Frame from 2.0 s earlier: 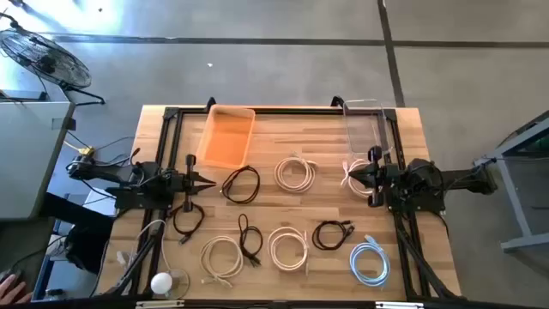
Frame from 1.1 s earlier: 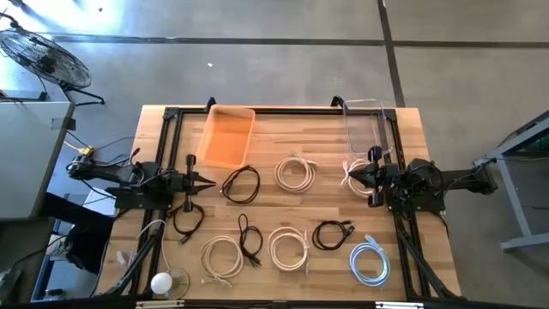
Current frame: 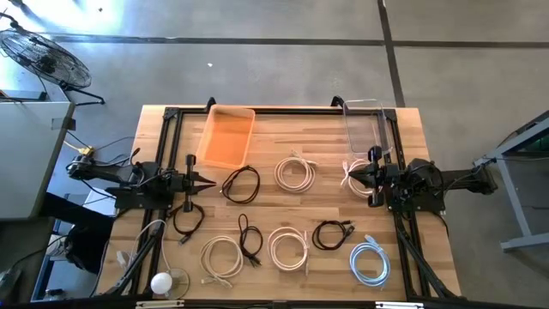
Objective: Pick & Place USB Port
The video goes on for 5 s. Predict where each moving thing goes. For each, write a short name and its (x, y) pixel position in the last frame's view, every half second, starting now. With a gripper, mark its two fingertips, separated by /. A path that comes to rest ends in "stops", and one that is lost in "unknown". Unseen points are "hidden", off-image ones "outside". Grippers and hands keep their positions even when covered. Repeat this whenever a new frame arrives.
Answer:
robot's right gripper: (348, 174)/(348, 174) (348, 173)/(348, 173) (348, 172)/(348, 172) (351, 169)/(351, 169) (333, 153)/(333, 153) (314, 155)/(315, 148) (334, 168)/(341, 156) (350, 187)/(358, 177) (355, 198)/(363, 189) (357, 196)/(359, 193) (348, 193)/(348, 192)

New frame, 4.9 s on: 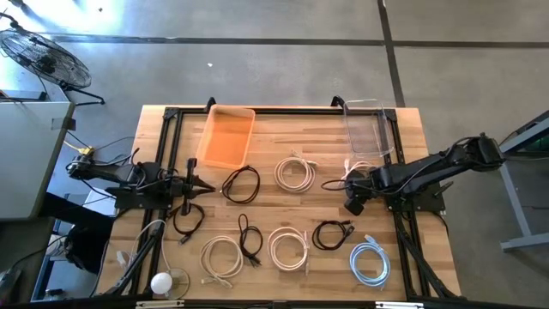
white coiled cable: (362, 179) (332, 176) (301, 188) (281, 211) (266, 219) (251, 227) (247, 228) (249, 224) (246, 209) (235, 178) (225, 146)
robot's left gripper: (215, 189)/(215, 190) (212, 175)/(212, 182) (210, 180)/(207, 194) (221, 184)/(217, 198) (229, 198)/(223, 212) (237, 209)/(229, 222) (245, 215)/(237, 226) (244, 220)/(243, 222) (243, 205)/(242, 207) (225, 167)/(226, 169) (212, 143)/(213, 144)
robot's right gripper: (354, 194)/(355, 192) (328, 196)/(329, 195) (306, 211)/(305, 209) (295, 233)/(293, 231) (272, 259)/(270, 258) (267, 251)/(265, 249) (264, 245)/(263, 244) (263, 239)/(258, 230) (262, 220)/(259, 202) (269, 189)/(271, 172) (269, 186)/(273, 170)

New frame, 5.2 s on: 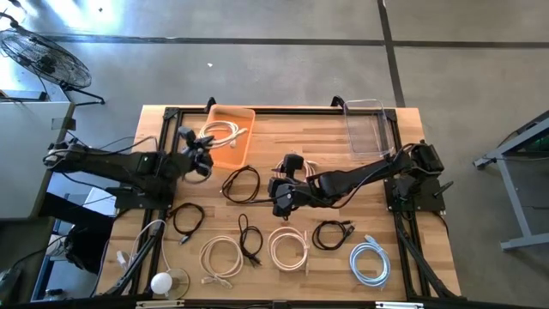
white coiled cable: (220, 134) (223, 124) (226, 123) (229, 121) (234, 120) (238, 117) (237, 116) (235, 119) (233, 125) (231, 131) (231, 132)
robot's left gripper: (214, 135)/(214, 136) (224, 123)/(224, 125) (227, 120)/(227, 122) (228, 120)/(228, 121) (232, 121)/(231, 122) (231, 115)/(231, 117) (236, 106)/(235, 111) (234, 98)/(234, 103) (235, 93)/(235, 98) (233, 87)/(233, 93) (231, 108)/(230, 114)
robot's right gripper: (269, 186)/(273, 170) (269, 187)/(273, 170) (270, 188)/(273, 171) (269, 189)/(273, 173) (269, 192)/(272, 176) (270, 193)/(273, 177) (270, 194)/(273, 178) (270, 194)/(273, 178) (270, 192)/(273, 175) (271, 188)/(274, 171) (280, 183)/(283, 167)

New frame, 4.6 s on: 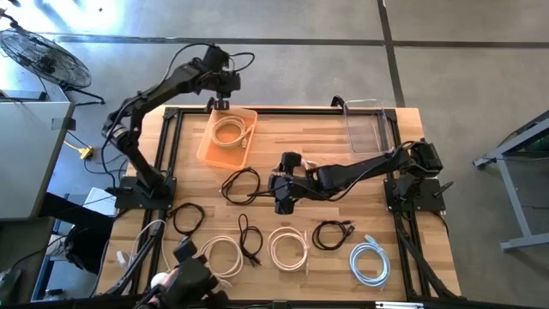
white coiled cable: (295, 173) (295, 173) (295, 173) (295, 173) (295, 173) (295, 174) (296, 176) (293, 181) (287, 190) (283, 196) (283, 197)
robot's left gripper: (232, 84)/(232, 90) (231, 125)/(229, 131) (232, 172)/(228, 177) (236, 186)/(232, 191) (238, 185)/(234, 190) (240, 177)/(236, 183) (249, 170)/(247, 176) (253, 176)/(250, 181) (265, 175)/(261, 181) (270, 181)/(260, 193) (274, 189)/(264, 199)
robot's right gripper: (271, 187)/(274, 171) (286, 183)/(288, 167) (309, 203)/(308, 187) (299, 202)/(296, 187) (298, 201)/(297, 186) (300, 195)/(300, 180) (297, 187)/(297, 185) (287, 204)/(287, 202) (287, 214)/(286, 212) stops

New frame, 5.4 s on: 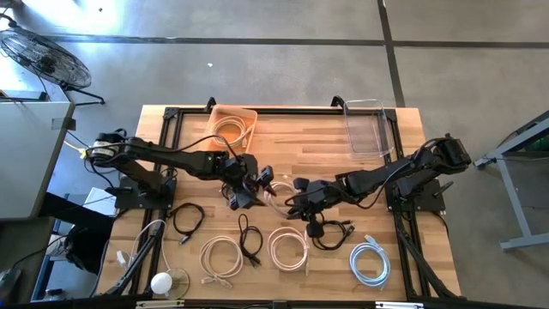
white coiled cable: (282, 198) (282, 199) (281, 198) (276, 189) (267, 172) (235, 135) (228, 129) (230, 135) (230, 138) stops
robot's left gripper: (276, 196)/(265, 205) (280, 195)/(273, 202) (278, 198)/(276, 199) (279, 192)/(278, 193) (264, 176)/(263, 177) (225, 135)/(225, 136) (223, 128)/(223, 129) (232, 131)/(232, 132) (230, 134)/(229, 140) (230, 137)/(230, 147) (230, 135)/(230, 149)
robot's right gripper: (287, 218)/(287, 216) (288, 217)/(287, 216) (288, 216)/(287, 214) (285, 215)/(284, 203) (293, 196)/(294, 183) (297, 191)/(299, 178) (298, 191)/(301, 179) stops

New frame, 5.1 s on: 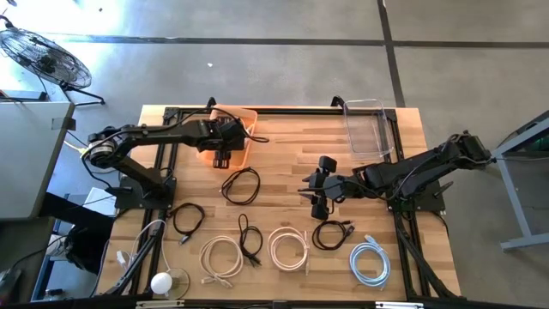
black coiled cable: (331, 235) (331, 235) (331, 235) (331, 235) (331, 235) (331, 236) (328, 232) (317, 203) (347, 129) (354, 121) (359, 116)
robot's left gripper: (230, 136)/(228, 149) (219, 131)/(218, 145) (221, 149)/(220, 165) (216, 177)/(212, 192) (221, 184)/(217, 199) (222, 180)/(218, 195) (222, 180)/(218, 195) (223, 180)/(220, 195) (223, 171)/(222, 186) stops
robot's right gripper: (300, 194)/(302, 182) (301, 195)/(303, 183) (314, 209)/(315, 197) (323, 220)/(324, 208) (322, 226)/(321, 215) (332, 227)/(332, 216) (331, 221)/(331, 220) (325, 188)/(325, 188) (357, 124)/(357, 124) (376, 120)/(378, 119) (374, 119)/(385, 114)

